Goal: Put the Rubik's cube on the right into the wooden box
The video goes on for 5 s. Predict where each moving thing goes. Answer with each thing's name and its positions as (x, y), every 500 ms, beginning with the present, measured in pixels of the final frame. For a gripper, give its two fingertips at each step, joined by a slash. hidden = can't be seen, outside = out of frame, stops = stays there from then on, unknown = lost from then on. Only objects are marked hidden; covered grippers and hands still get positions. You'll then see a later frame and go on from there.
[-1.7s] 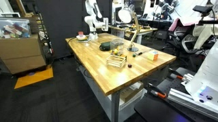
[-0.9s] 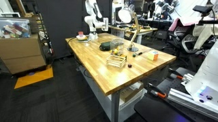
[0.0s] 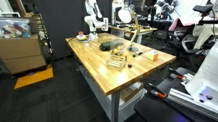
gripper: (152, 21)/(147, 23) (156, 28)/(148, 29) (156, 30)/(147, 31) (159, 35)/(150, 36) (162, 37)/(153, 38) (162, 38)/(153, 38) (158, 48)/(150, 48) (158, 50)/(150, 51) (157, 50)/(150, 51) (160, 51)/(154, 52) (161, 50)/(156, 52)

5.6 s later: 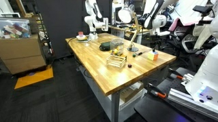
Rubik's cube: (153, 56) (153, 56) (153, 56) (153, 56) (153, 56) (152, 56) (152, 55) (150, 54) (146, 51) (141, 49) (136, 49)
gripper: (160, 50)/(155, 52) (159, 52)/(154, 54) (157, 52)/(152, 53) (157, 51)/(152, 53) (156, 53)/(151, 54) (156, 53)/(150, 54) (156, 54)/(150, 54) (154, 52)/(149, 53) (148, 48)/(144, 50) (143, 46)/(140, 49) (142, 47)/(139, 49)

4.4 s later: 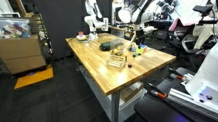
Rubik's cube: (142, 49) (137, 49) (130, 49) (119, 50) (117, 51) (117, 51) (117, 52) (118, 54) (119, 56) (119, 57) (116, 59)
gripper: (143, 46)/(140, 49) (143, 47)/(140, 49) (129, 44)/(127, 47) (119, 46)/(120, 48) (115, 49)/(116, 51) (115, 47)/(116, 49) (116, 48)/(116, 51) (117, 50)/(116, 53) (120, 52)/(118, 54) (120, 54)/(118, 55) (117, 54)/(115, 56)

